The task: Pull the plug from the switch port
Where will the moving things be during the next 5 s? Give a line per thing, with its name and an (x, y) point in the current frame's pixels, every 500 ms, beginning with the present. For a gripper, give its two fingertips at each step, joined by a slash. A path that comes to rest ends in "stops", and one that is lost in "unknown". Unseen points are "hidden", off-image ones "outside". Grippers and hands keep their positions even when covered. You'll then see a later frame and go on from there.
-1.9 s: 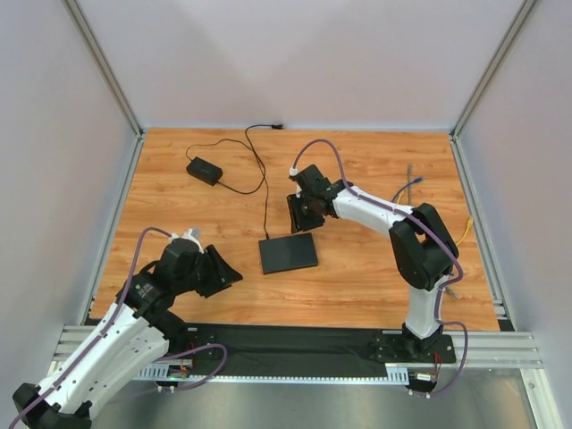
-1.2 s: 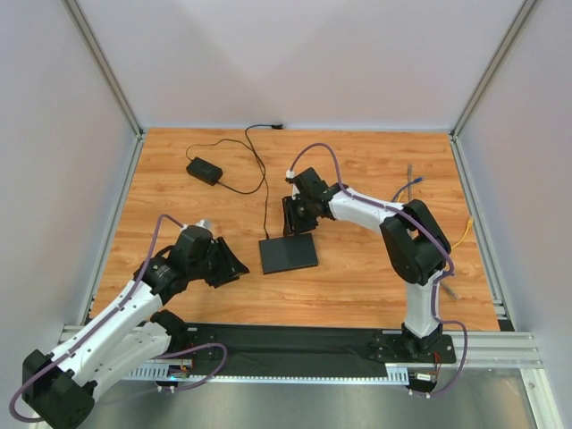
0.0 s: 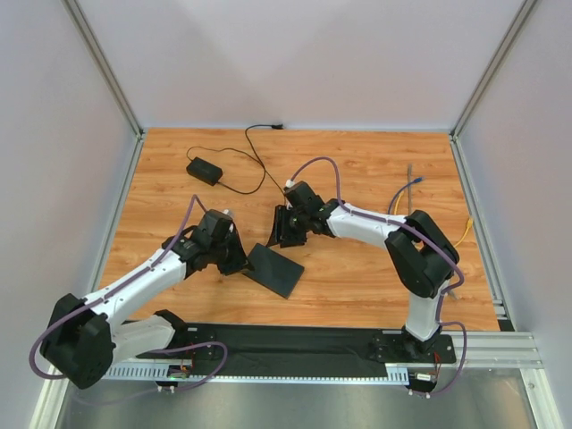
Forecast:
black power plug on thin cord: (269, 243) (269, 243) (269, 243) (269, 243) (269, 243) (269, 243) (269, 243) (272, 242) (274, 241) (277, 235) (277, 222)
robot's left gripper: (253, 268)/(253, 268) (252, 260)/(252, 260) (258, 256)/(258, 256) (260, 258)/(260, 258) (260, 258)/(260, 258) (260, 258)/(260, 258) (261, 259)/(261, 259) (262, 259)/(262, 259) (265, 257)/(265, 257) stops
robot's right gripper: (270, 243)/(280, 245) (266, 236)/(276, 238) (265, 237)/(274, 239) (264, 236)/(273, 239) (265, 240)/(271, 243) (267, 242)/(269, 243) (269, 242)/(269, 242) (273, 240)/(274, 240) (276, 238)/(276, 238) (279, 234)/(279, 235) (278, 214)/(278, 214)

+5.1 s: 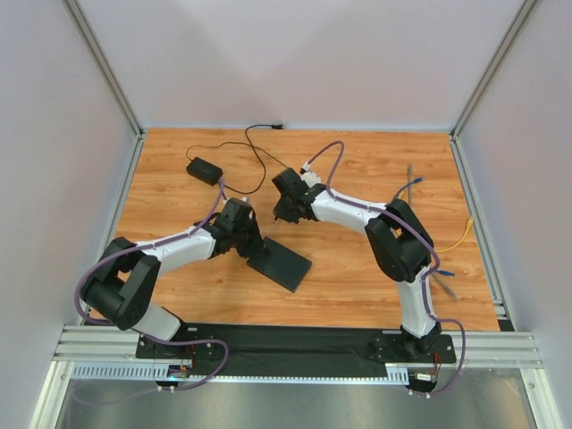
black network switch: (279, 264) (279, 264) (279, 264) (279, 264) (279, 264) (279, 264) (279, 264) (281, 263) (286, 260) (292, 249) (299, 238)
black power plug on thin cord: (276, 217) (269, 193) stops
robot's left gripper: (268, 254)/(268, 254) (246, 263)/(246, 263) (232, 256)/(232, 256) (232, 267)/(232, 267) (229, 271)/(229, 271) (232, 262)/(232, 262) (242, 252)/(253, 250) (250, 254)/(260, 253) (263, 254)/(270, 253) (278, 245)/(285, 243) (277, 240)/(284, 239)
robot's right gripper: (280, 214)/(280, 214) (270, 188)/(270, 188) (257, 172)/(257, 172) (250, 175)/(262, 178) (265, 183)/(285, 183) (310, 258)/(328, 256) (300, 277)/(314, 278) (296, 274)/(307, 277) (303, 264)/(313, 266) (315, 229)/(326, 232) (314, 224)/(324, 227)

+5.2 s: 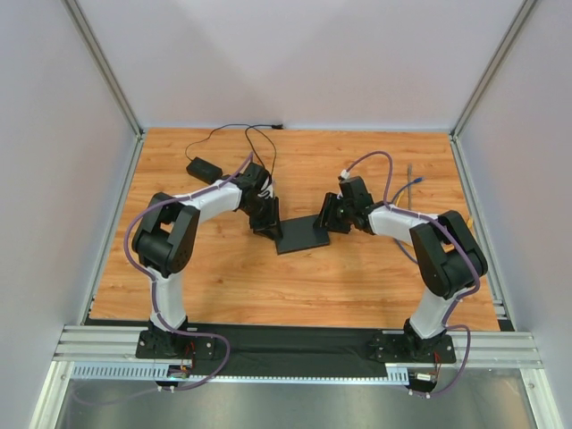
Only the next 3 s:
robot's left gripper: (275, 238)/(283, 236) (272, 227)/(280, 226) (269, 229)/(281, 227) (247, 231)/(269, 229) (239, 276)/(255, 275) (246, 277)/(256, 278) (246, 278)/(256, 278)
robot's right gripper: (314, 225)/(324, 228) (311, 229)/(321, 232) (307, 224)/(323, 227) (321, 224)/(347, 226) (343, 266)/(363, 271) (349, 256)/(363, 262) (351, 253)/(364, 261)

